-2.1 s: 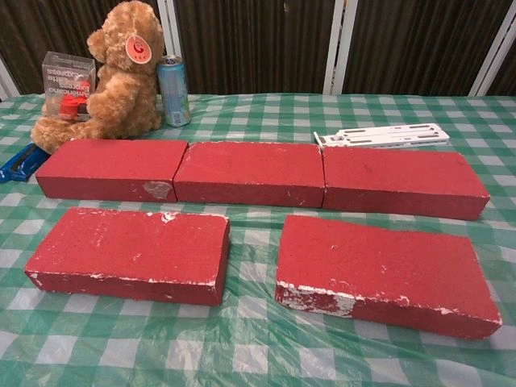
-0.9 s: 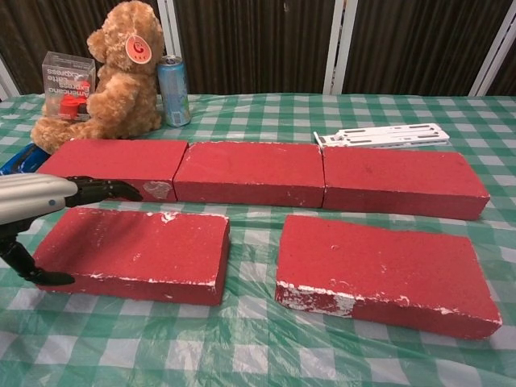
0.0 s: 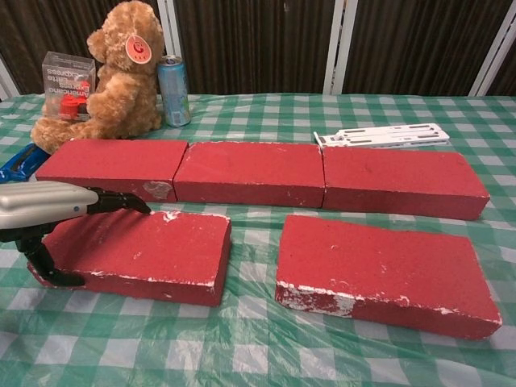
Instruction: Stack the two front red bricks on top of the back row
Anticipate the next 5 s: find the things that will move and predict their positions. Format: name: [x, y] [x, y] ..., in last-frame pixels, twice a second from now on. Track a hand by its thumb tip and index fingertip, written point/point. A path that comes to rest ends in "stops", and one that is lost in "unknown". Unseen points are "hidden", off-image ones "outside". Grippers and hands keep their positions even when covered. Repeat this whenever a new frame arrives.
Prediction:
red brick with chipped edges: [134, 255] [130, 252] [127, 203] [129, 145] [187, 133] [189, 140] [182, 145] [180, 147] [180, 146] [181, 144] [180, 149]
left robot hand: [85, 282]/[151, 212] [84, 283]/[149, 208] [83, 233]/[145, 158] [86, 175]/[145, 101] [150, 156]/[199, 96] [154, 159]/[200, 105] [148, 165]/[193, 111] [146, 166]/[191, 112] stops

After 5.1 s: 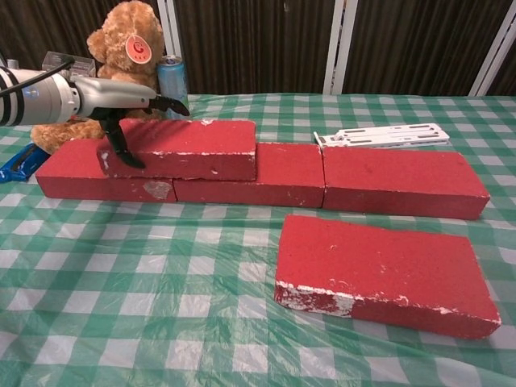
red brick with large white patch: [384, 275] [384, 275] [384, 275] [384, 275] [384, 275] [381, 258] [372, 140] [360, 113] [349, 124] [346, 140] [353, 146]
left robot hand: [144, 167]/[189, 114] [137, 163]/[183, 108] [131, 159]/[179, 99] outside outside outside outside outside outside outside outside
right robot hand: outside outside outside [455, 322]/[409, 203] [391, 319]/[363, 218] [388, 299]/[360, 207] [381, 174]/[362, 90] [368, 138]/[349, 73] [356, 143]/[334, 91] [354, 161]/[331, 107] [359, 167]/[337, 111]

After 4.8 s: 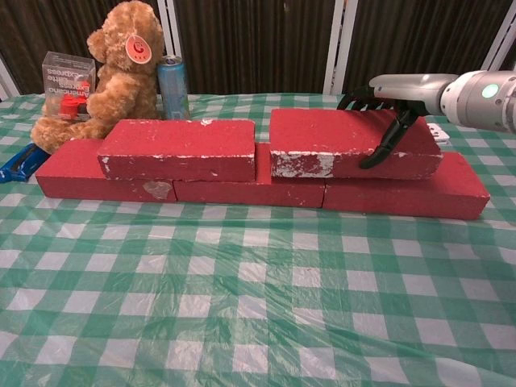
red brick with large white patch: [353, 144] [352, 148] [345, 153] [338, 153] [335, 153] [335, 153] [335, 155] [335, 155] [335, 155] [333, 155] [328, 157]
right robot hand: [360, 166]/[337, 110] [358, 169]/[338, 113] [351, 175]/[333, 119] [343, 175]/[326, 118] [341, 177]/[324, 113] [341, 178]/[323, 115] [349, 171]/[334, 110] [388, 133]/[384, 82] [424, 134]/[417, 122] [414, 145]/[409, 139] [411, 146]/[404, 143]

